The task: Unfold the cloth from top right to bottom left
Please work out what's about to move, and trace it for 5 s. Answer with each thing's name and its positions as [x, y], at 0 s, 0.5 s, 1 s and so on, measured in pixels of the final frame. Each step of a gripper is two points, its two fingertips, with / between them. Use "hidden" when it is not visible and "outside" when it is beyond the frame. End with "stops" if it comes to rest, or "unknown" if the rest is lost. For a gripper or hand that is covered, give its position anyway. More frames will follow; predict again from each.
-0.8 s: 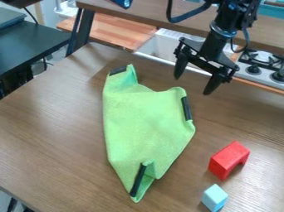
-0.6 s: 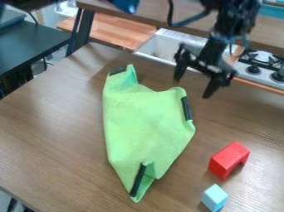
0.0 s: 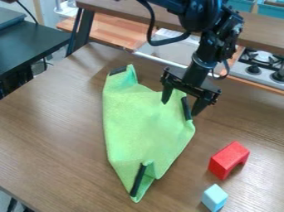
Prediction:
green cloth: [143, 127] [143, 127] [143, 127] [142, 128] [140, 127] [135, 128] [138, 131] [130, 132] [122, 134] [115, 136] [109, 137]
black robot gripper: [164, 104]/[193, 116] [169, 104]/[198, 113] [173, 106]/[199, 113] [180, 113]/[189, 116] [179, 106]/[184, 108] [164, 98]/[168, 99] [122, 96]/[127, 96] [103, 96]/[108, 96] [83, 96]/[88, 96] [63, 96]/[69, 96] [50, 99]/[56, 98]

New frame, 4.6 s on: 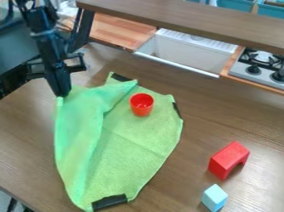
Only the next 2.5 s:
green cloth: [113, 136] [109, 137] [104, 137] [99, 136] [96, 136] [91, 136]
black robot gripper: [59, 96]/[65, 96] [48, 100]/[53, 98] [36, 103]/[42, 101] [27, 107]/[33, 106] [18, 109]/[24, 107] [4, 103]/[16, 102]

